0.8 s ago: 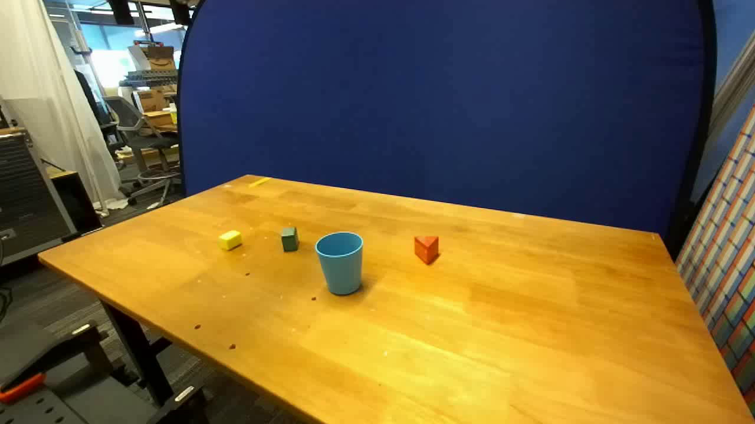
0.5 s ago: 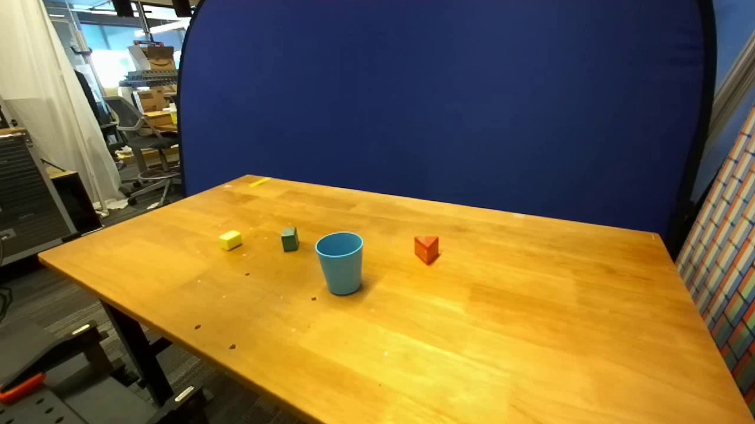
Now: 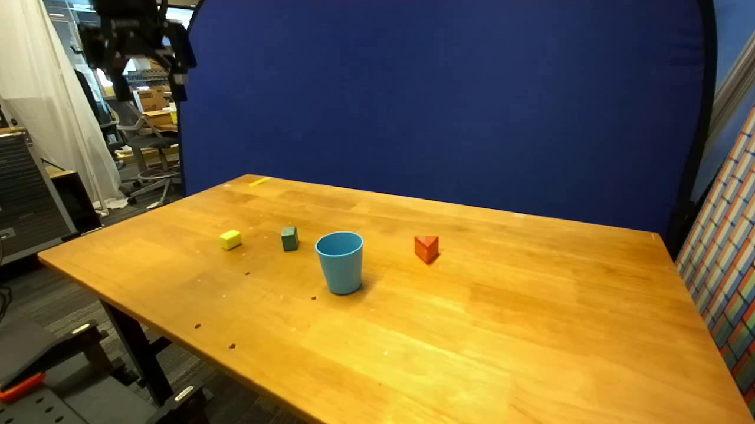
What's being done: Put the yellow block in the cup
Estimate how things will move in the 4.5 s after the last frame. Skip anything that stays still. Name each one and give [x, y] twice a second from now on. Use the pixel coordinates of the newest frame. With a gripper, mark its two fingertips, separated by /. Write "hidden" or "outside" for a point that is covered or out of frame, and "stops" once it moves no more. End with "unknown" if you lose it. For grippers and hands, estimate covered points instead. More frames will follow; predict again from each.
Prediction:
yellow block: [230, 240] [230, 240] [230, 240] [230, 240] [233, 238] [230, 235] [261, 188] [302, 163] [314, 197] [326, 243]
gripper: [181, 102]/[129, 103] [167, 184]/[118, 184] [181, 223]/[136, 223] [216, 237]/[174, 237] [244, 237]/[208, 238] [238, 242]/[223, 242] [273, 192]/[259, 194] [317, 166]/[302, 170] [330, 203]/[314, 206] [335, 236]/[311, 237]

